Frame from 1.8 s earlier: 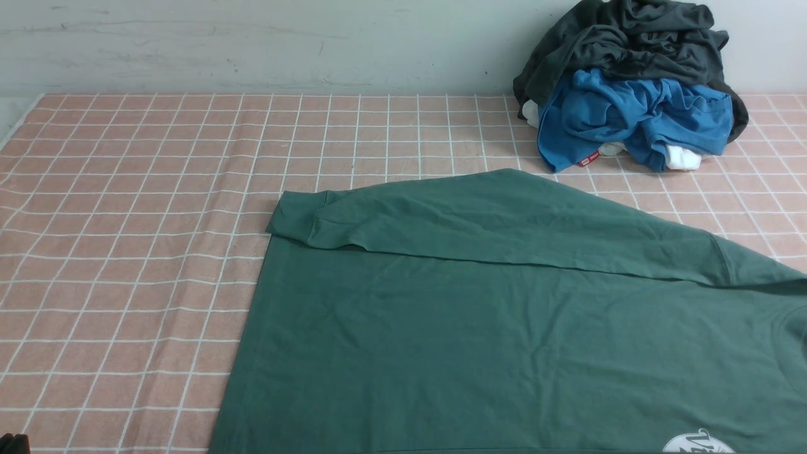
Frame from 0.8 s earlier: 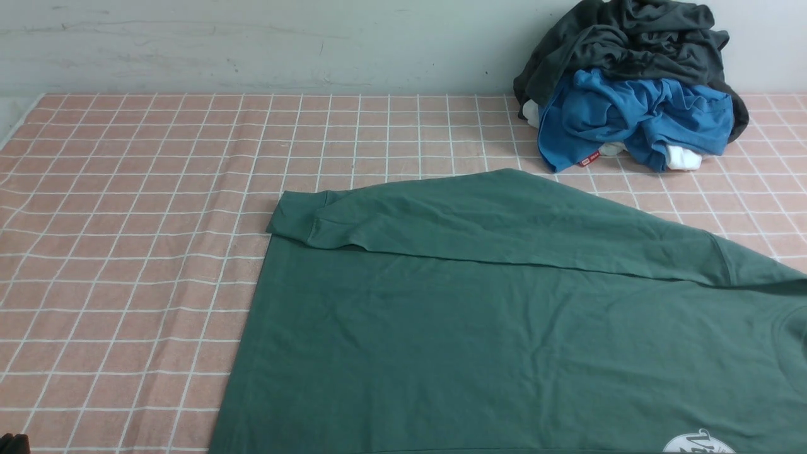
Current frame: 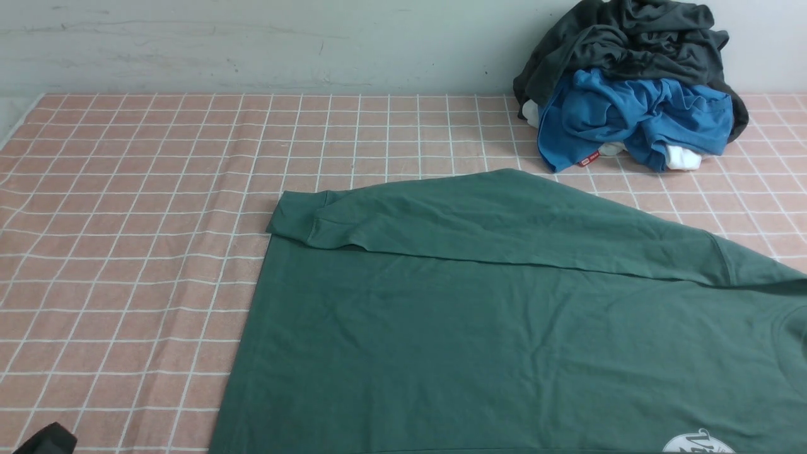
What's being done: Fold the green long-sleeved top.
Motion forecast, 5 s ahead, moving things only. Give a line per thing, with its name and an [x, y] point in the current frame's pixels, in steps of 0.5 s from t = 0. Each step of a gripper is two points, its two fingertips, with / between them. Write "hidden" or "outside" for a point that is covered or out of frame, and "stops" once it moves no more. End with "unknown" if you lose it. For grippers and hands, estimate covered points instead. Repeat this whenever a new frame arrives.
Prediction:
robot's left gripper: [63, 439]/[63, 439] [84, 412]/[84, 412] [97, 320]/[97, 320] [194, 419]/[213, 441] outside outside [298, 278]/[300, 280] [297, 302]/[303, 309] [240, 222]/[277, 237] [256, 206]/[289, 213] [289, 219]/[297, 220]
robot's right gripper: outside outside outside [752, 447]/[752, 447] [763, 435]/[763, 435] [763, 428]/[763, 428] [755, 387]/[755, 387] [757, 382]/[757, 382] [752, 358]/[752, 358] [704, 315]/[704, 315] [695, 308]/[695, 308]

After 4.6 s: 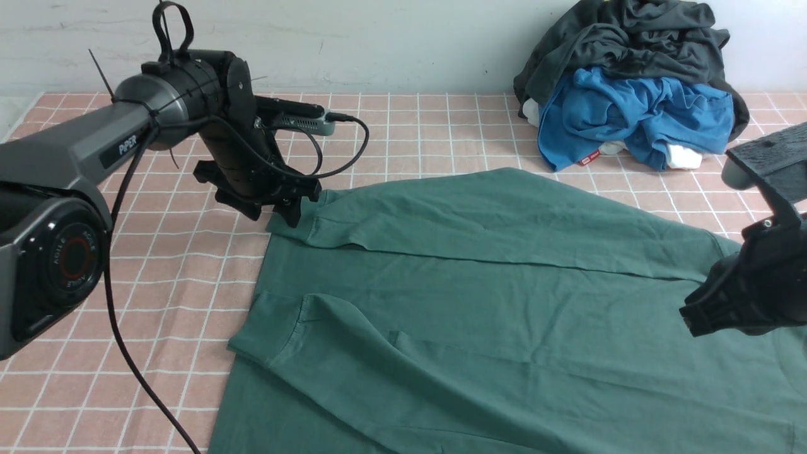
robot's left gripper: [263, 213]/[295, 219] [290, 215]/[295, 216] [285, 210]/[293, 211] [282, 223]/[296, 226] [276, 172]/[278, 172] [228, 299]/[231, 299] [203, 430]/[220, 431] outside outside outside outside
robot's right gripper: [699, 308]/[699, 308] [695, 308]/[695, 308] [695, 308]/[695, 308] [693, 307]/[693, 307] [695, 302]/[695, 302] [716, 275]/[716, 275] [717, 374]/[717, 374] [786, 393]/[786, 393] [802, 391]/[802, 391] stops

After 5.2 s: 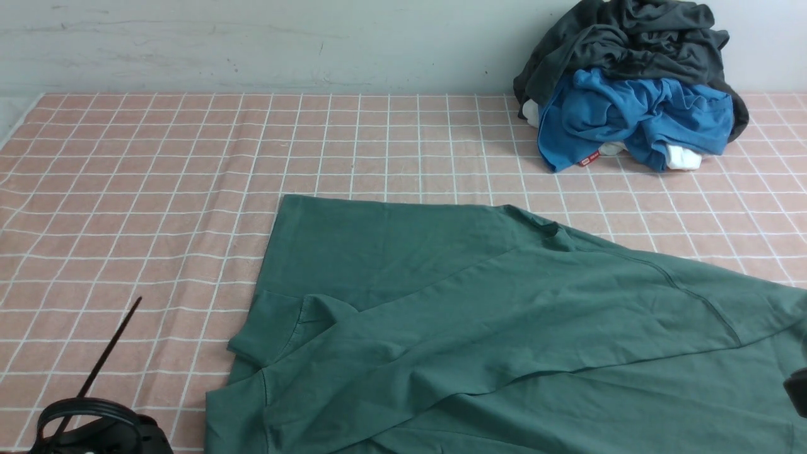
green long-sleeved top: [507, 344] [507, 344] [500, 347] [487, 351] [475, 356] [475, 356] [475, 351] [474, 329] [472, 307] stops
robot's left gripper: outside outside outside outside outside outside outside [179, 434]/[180, 437] [187, 206]/[189, 208] [219, 214]/[221, 216] [198, 200]/[225, 218]
robot's right gripper: [801, 392]/[801, 392] [803, 392]/[803, 392] [803, 392]/[803, 392] outside outside outside outside [726, 389]/[726, 385] [677, 250]/[678, 247] [633, 246]/[635, 242] [622, 224]/[645, 211]

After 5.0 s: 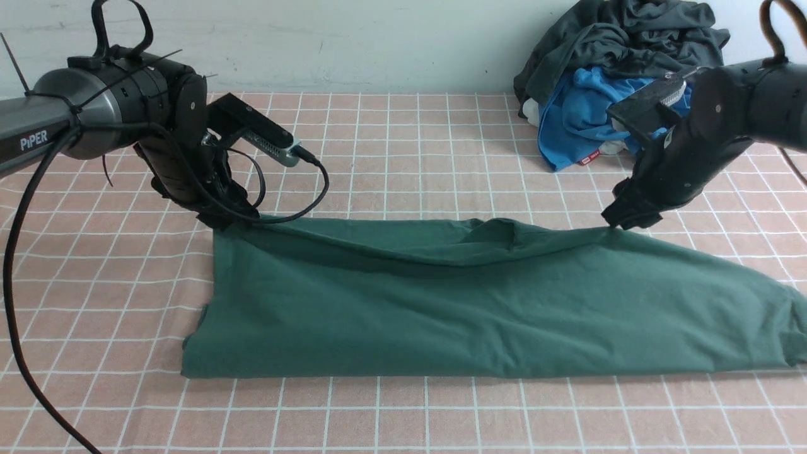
green long-sleeved top: [477, 303] [474, 301] [474, 300] [474, 300] [474, 300] [475, 300] [484, 295] [506, 278] [423, 298] [417, 301] [417, 301]
robot's left gripper: [201, 203]/[226, 220] [186, 188]/[218, 203] [197, 201]/[207, 205] [270, 329]/[271, 329] [268, 335]/[268, 335] [268, 335]/[269, 335] [265, 320]/[266, 321] [193, 198]/[194, 199] [57, 261]/[59, 261] [16, 366]/[17, 367] outside
robot's right gripper: [623, 222]/[646, 208] [511, 270]/[521, 262] [573, 131]/[585, 129] [657, 180]/[670, 176] [789, 301]/outside [772, 333]/outside outside [705, 104]/[710, 103] [361, 194]/[365, 192] [251, 268]/[280, 258] [351, 252]/[385, 227]

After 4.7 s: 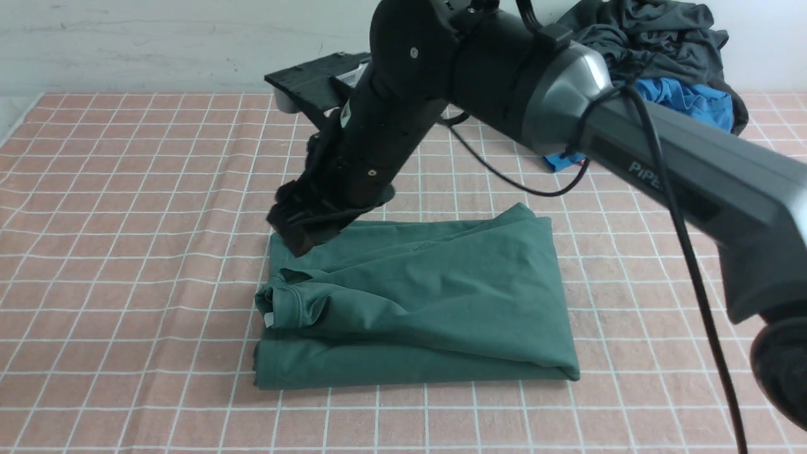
robot's left gripper: outside outside outside outside outside outside outside outside outside outside [13, 450]/[15, 450]
robot's right gripper: [292, 245]/[330, 223] [399, 227]/[429, 203] [641, 214]/[661, 193] [782, 300]/[791, 288] [775, 305]/[775, 305] outside outside stops

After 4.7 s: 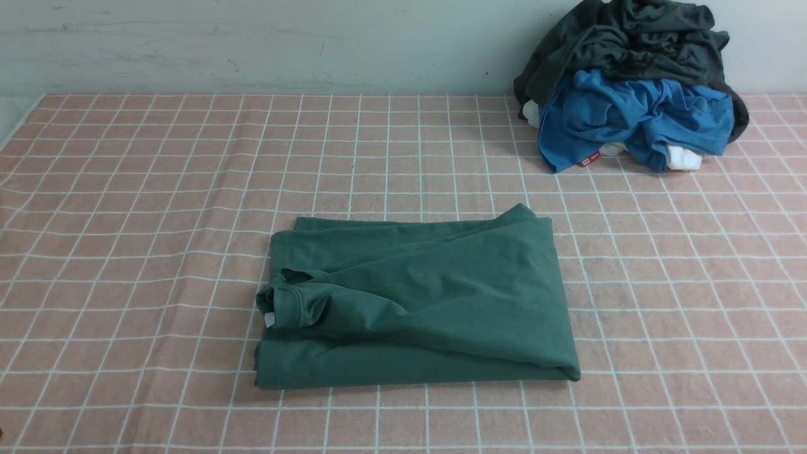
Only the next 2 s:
robot's left gripper: outside [18, 450]/[19, 450] stops

